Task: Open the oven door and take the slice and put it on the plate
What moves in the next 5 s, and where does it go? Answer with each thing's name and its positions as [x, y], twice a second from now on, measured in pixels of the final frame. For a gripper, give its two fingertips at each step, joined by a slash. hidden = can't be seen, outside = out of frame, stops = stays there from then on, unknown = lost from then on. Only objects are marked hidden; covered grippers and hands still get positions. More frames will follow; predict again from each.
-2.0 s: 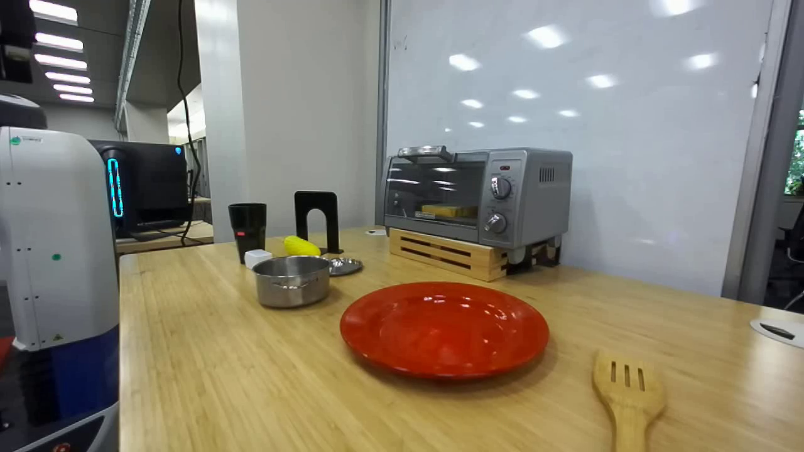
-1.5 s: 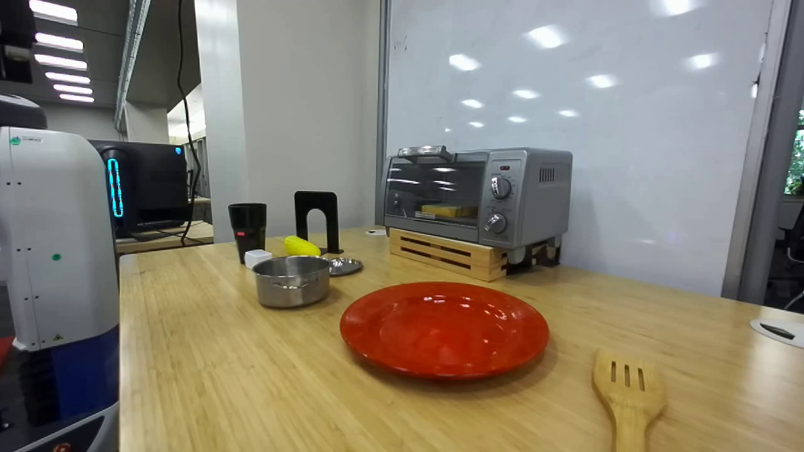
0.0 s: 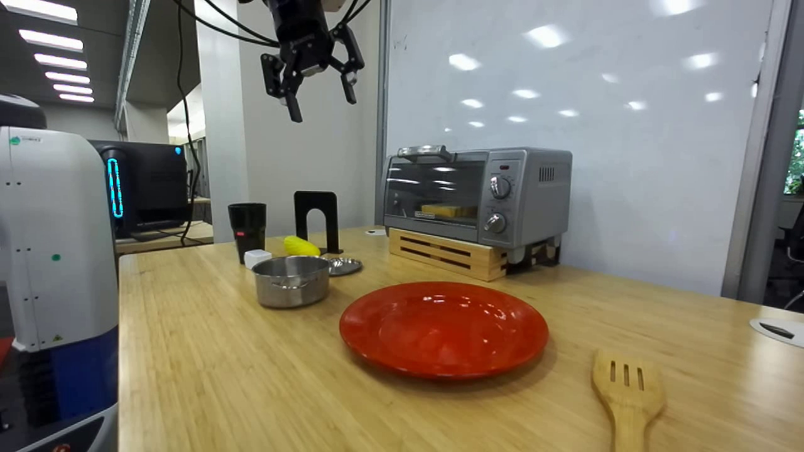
gripper: [351, 103]/[301, 120] [359, 97]/[309, 115] [430, 80]/[386, 103] [443, 106]/[413, 134] [433, 121]/[404, 148] [432, 127]/[403, 154] [435, 135]/[406, 162] [432, 140]/[413, 159] [424, 139]/[420, 143] [429, 135]/[426, 138] [421, 136]/[398, 149]

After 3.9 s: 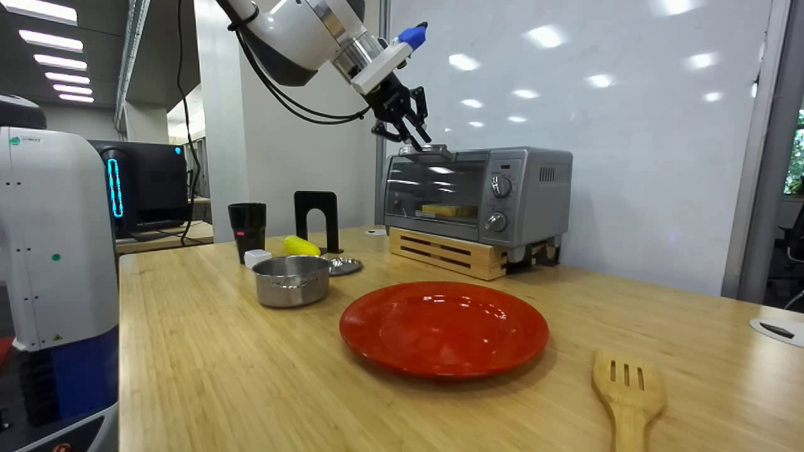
gripper: [427, 141]/[419, 150] [428, 132]/[428, 132] [421, 139]/[402, 150] [429, 124]/[394, 142] [441, 137]/[407, 149] [443, 143]/[410, 154] [430, 149]/[399, 159] [421, 156]/[404, 162] [417, 160]/[400, 167] [404, 163]/[389, 170] [389, 171]/[373, 179]

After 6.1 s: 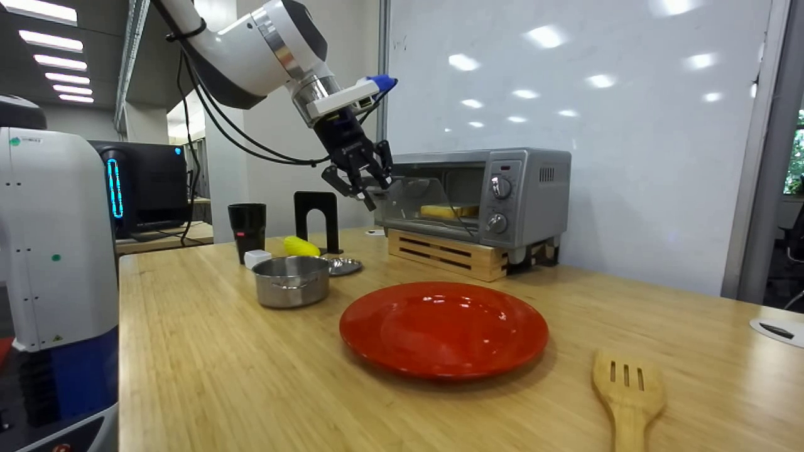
glass oven door: [412, 208] [407, 223] [403, 238] [400, 247] stops
gripper: [391, 197]/[374, 208] [378, 215]/[361, 226] [367, 236]/[348, 246] [367, 227]/[344, 240] [382, 152]/[349, 178] [382, 148]/[349, 175] [382, 161]/[352, 189] [391, 172]/[370, 206] [403, 175]/[385, 212] [417, 180]/[400, 216] [423, 188]/[413, 213]

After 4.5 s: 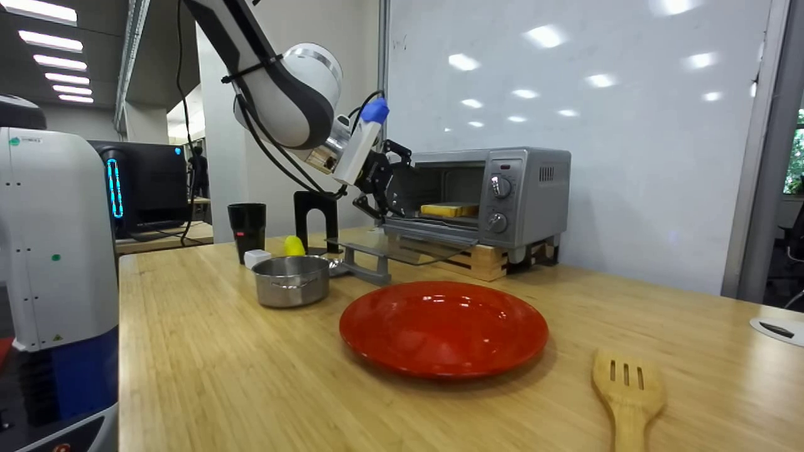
gripper: [416, 179]/[400, 216] [422, 188]/[412, 214] [427, 181]/[418, 206] [436, 184]/[427, 210] [440, 188]/[432, 211] [441, 188]/[434, 211] [442, 196]/[435, 216] [443, 197]/[436, 218] stops

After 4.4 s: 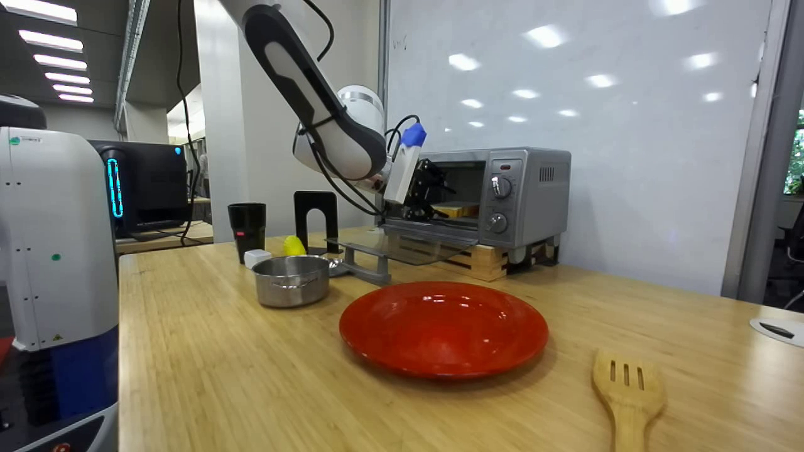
slice of bread: [450, 210] [450, 210] [450, 210] [450, 210] [453, 209] [458, 207] [458, 203] [447, 197] [431, 193] [405, 200] [385, 201]
gripper: [449, 196]/[442, 217] [449, 198]/[442, 220] [445, 197]/[439, 219] [448, 198]/[441, 220] [453, 197]/[447, 219] [452, 203]/[450, 211] [451, 204]/[450, 208] [443, 200]/[442, 204] [423, 190]/[421, 194] [395, 198]/[393, 202] [370, 196]/[367, 200]

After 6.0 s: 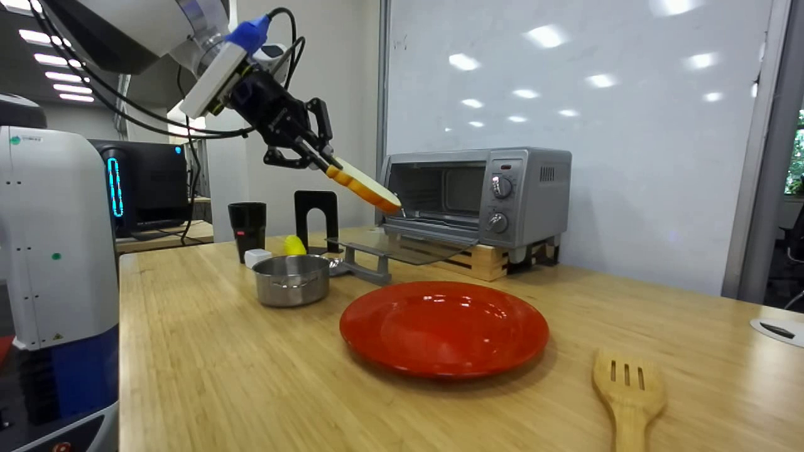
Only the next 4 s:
slice of bread: [363, 185] [363, 163] [386, 189] [414, 227] [431, 260] [445, 290] [451, 305] [442, 319] [441, 320]
gripper: [337, 172]/[333, 176] [330, 138]/[326, 144] [350, 157]/[346, 163] [382, 207]/[377, 213] [400, 246]/[395, 251] [411, 280]/[406, 285] [415, 289]/[404, 300] [407, 274]/[369, 305] [378, 240]/[335, 273]

